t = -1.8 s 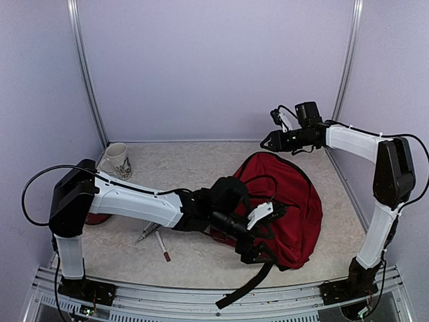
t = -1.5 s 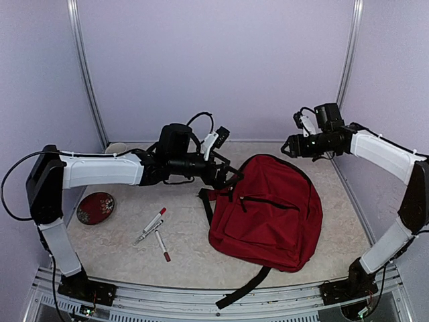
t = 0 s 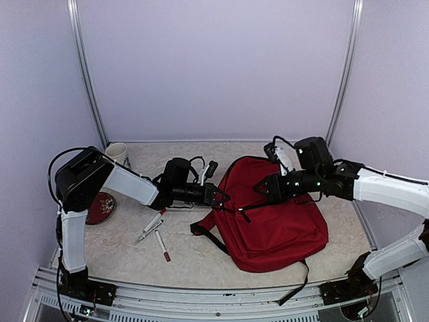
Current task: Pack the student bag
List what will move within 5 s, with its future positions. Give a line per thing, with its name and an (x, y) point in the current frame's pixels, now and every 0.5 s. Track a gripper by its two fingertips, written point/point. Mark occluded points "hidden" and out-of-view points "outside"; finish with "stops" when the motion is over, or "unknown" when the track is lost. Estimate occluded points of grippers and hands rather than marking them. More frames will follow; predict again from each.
white pen with green end: (148, 232) (148, 232) (148, 232) (148, 232) (148, 232) (148, 232) (148, 232) (157, 235) (168, 239) stops
robot's left gripper: (228, 198)/(229, 198) (229, 198)/(229, 198) (225, 199)/(225, 199) (221, 197)/(221, 197) (209, 181)/(220, 186) (175, 171)/(188, 173) (154, 210)/(165, 212) (160, 211)/(161, 211) (163, 193)/(163, 193) (149, 202)/(163, 204) (155, 217)/(162, 219)
robot's right gripper: (255, 187)/(265, 184) (240, 220)/(248, 217) (266, 208)/(266, 208) (304, 204)/(304, 204) (291, 190)/(298, 191) (278, 188)/(285, 188) (275, 189)/(282, 189) (276, 191)/(283, 191) (274, 186)/(281, 186) (261, 187)/(267, 185) (261, 187)/(267, 186)

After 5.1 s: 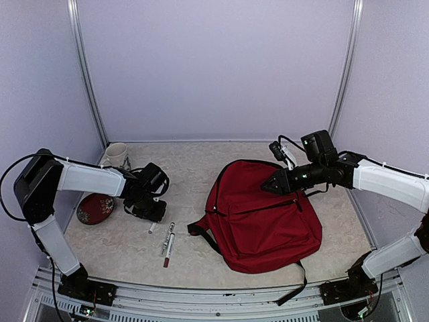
white marker with red cap: (156, 220) (157, 219) (160, 214) (196, 184) (230, 168) (250, 202) (261, 222) (261, 223) (260, 223) (265, 211) (274, 195)
robot's left gripper: (156, 218)/(160, 219) (158, 219)/(160, 219) (160, 212)/(162, 213) (208, 161)/(210, 162) (227, 157)/(228, 158) (211, 167)/(218, 171) (205, 190)/(224, 194) (211, 197)/(227, 201) (217, 198)/(222, 200) (204, 184)/(222, 191) (257, 202)/(259, 218)
robot's right gripper: (261, 187)/(267, 186) (261, 187)/(267, 185) (260, 186)/(266, 185) (232, 161)/(236, 158) (224, 144)/(224, 142) (245, 149)/(247, 148) (248, 229)/(251, 218) (253, 230)/(253, 219) (252, 225)/(252, 223) (260, 190)/(260, 188) (274, 170)/(275, 168)

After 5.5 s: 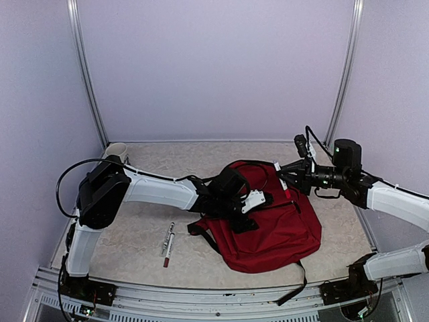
white marker with red cap: (282, 180) (282, 181) (276, 185) (258, 192) (256, 188) (261, 191) (264, 202) hidden hidden hidden hidden
robot's left gripper: (251, 211)/(256, 228) (244, 199)/(254, 223) (244, 207)/(248, 215) (236, 211)/(236, 211) (242, 206)/(242, 206) (242, 207)/(242, 207) (241, 211)/(241, 211) (242, 208)/(242, 208) (218, 181)/(233, 196) (159, 226)/(170, 229) (163, 237)/(169, 239)
robot's right gripper: (277, 173)/(278, 171) (277, 173)/(277, 172) (270, 179)/(271, 178) (250, 184)/(251, 183) (253, 183)/(254, 182) (251, 186)/(251, 185) (258, 201)/(259, 199) (262, 200)/(264, 191) (262, 169)/(267, 163) (255, 176)/(260, 171) (256, 180)/(262, 174)

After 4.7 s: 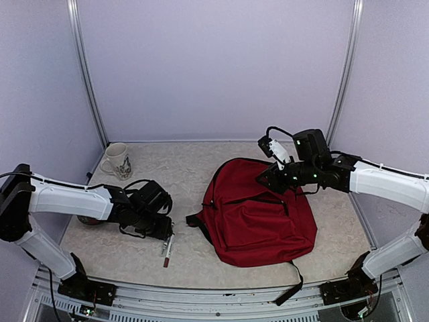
white pen with green end: (168, 239) (164, 239) (162, 239) (161, 239) (165, 217) (208, 177) (232, 159) (246, 177) (259, 189) (263, 185) (267, 199)
robot's left gripper: (161, 231)/(171, 234) (161, 236)/(170, 238) (155, 238)/(162, 239) (162, 238)/(164, 238) (161, 223)/(162, 223) (214, 149)/(215, 150) (231, 158)/(232, 160) (195, 164)/(217, 171) (197, 194)/(216, 195) (214, 197)/(216, 197) (215, 196)/(215, 196)
robot's right gripper: (256, 180)/(261, 175) (256, 181)/(262, 175) (256, 182)/(262, 176) (258, 182)/(264, 177) (253, 180)/(259, 174) (235, 152)/(232, 139) (226, 141)/(226, 140) (247, 160)/(247, 158) (249, 185)/(250, 183) (252, 180)/(252, 178) (259, 198)/(260, 195)

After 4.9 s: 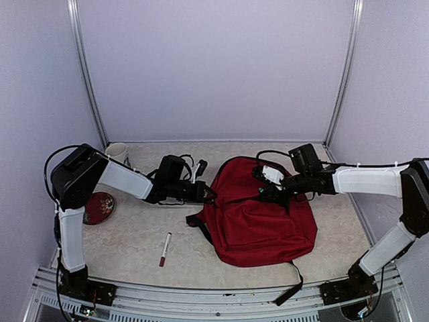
white marker with brown cap: (165, 250) (165, 250) (165, 250) (165, 250) (165, 250) (164, 248) (175, 211) (193, 169) (200, 167) (222, 164) (249, 162)
robot's left gripper: (215, 196)/(215, 196) (203, 189)/(216, 189) (167, 217)/(187, 224) (158, 250)/(171, 255) (167, 251)/(168, 251) (164, 249)/(165, 249) (171, 219)/(173, 219) (191, 172)/(193, 172) (199, 170)/(200, 171) (199, 169)/(205, 172) (189, 164)/(212, 171)
robot's right gripper: (259, 196)/(259, 194) (254, 191)/(258, 179) (262, 164)/(271, 154) (264, 168)/(273, 159) (264, 167)/(274, 158) (236, 186)/(243, 176) (218, 181)/(224, 174) (200, 177)/(205, 165) (199, 165)/(199, 158) (202, 161)/(202, 160) (244, 155)/(245, 154)

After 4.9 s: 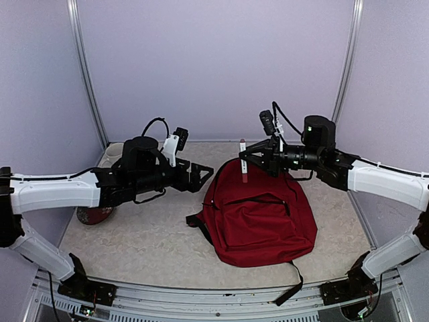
red backpack: (259, 213) (259, 213) (259, 213) (259, 213) (259, 213) (255, 216) (252, 218) (250, 220) (252, 219) stops
white marker with brown cap: (243, 161) (255, 178) (258, 193) (264, 198) (270, 202) hidden hidden hidden hidden hidden hidden
robot's left gripper: (190, 164)/(212, 171) (198, 187)/(218, 188) (206, 185)/(224, 185) (212, 192)/(221, 193) (219, 191)/(219, 191) (216, 192)/(217, 192) (185, 198)/(199, 199) (205, 156)/(222, 160) (196, 207)/(198, 207) (200, 236)/(211, 246) (212, 161)/(224, 161)
robot's right gripper: (240, 154)/(241, 153) (256, 175)/(256, 173) (252, 190)/(252, 188) (257, 188)/(257, 187) (266, 202)/(266, 199) (256, 188)/(259, 172) (278, 202)/(286, 200) (273, 212)/(279, 211) (263, 188)/(269, 189) (263, 172)/(268, 172) (261, 186)/(265, 190)

